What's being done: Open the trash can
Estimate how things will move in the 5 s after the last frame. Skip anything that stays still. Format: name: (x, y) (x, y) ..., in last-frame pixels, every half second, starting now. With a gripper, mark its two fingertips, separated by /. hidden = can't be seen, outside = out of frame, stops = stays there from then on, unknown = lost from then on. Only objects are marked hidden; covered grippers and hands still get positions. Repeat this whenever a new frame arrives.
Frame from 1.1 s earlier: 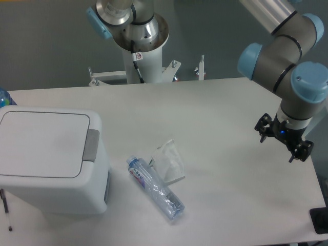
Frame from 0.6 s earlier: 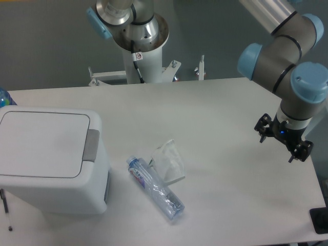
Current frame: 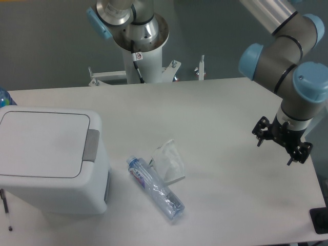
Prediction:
gripper: (289, 162)/(261, 145) (283, 165)/(255, 149) (280, 166)/(250, 156) (264, 167)/(233, 157) (232, 168)/(200, 159) (208, 171)/(175, 164) (180, 165)/(145, 156) (151, 154)/(114, 142) (138, 157)/(102, 144) (133, 158)/(97, 145) (132, 159)/(96, 146)

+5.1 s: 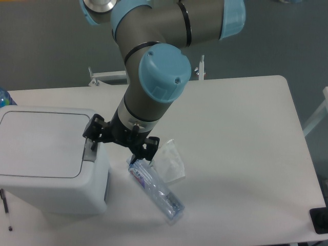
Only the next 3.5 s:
white trash can lid: (43, 145) (16, 135) (4, 131) stops
gripper: (132, 159)/(96, 146) (131, 159)/(96, 146) (130, 157)/(94, 143) (159, 164)/(122, 152) (252, 158)/(218, 147) (279, 155)/(249, 138) (286, 157)/(258, 140) (287, 160)/(259, 142)

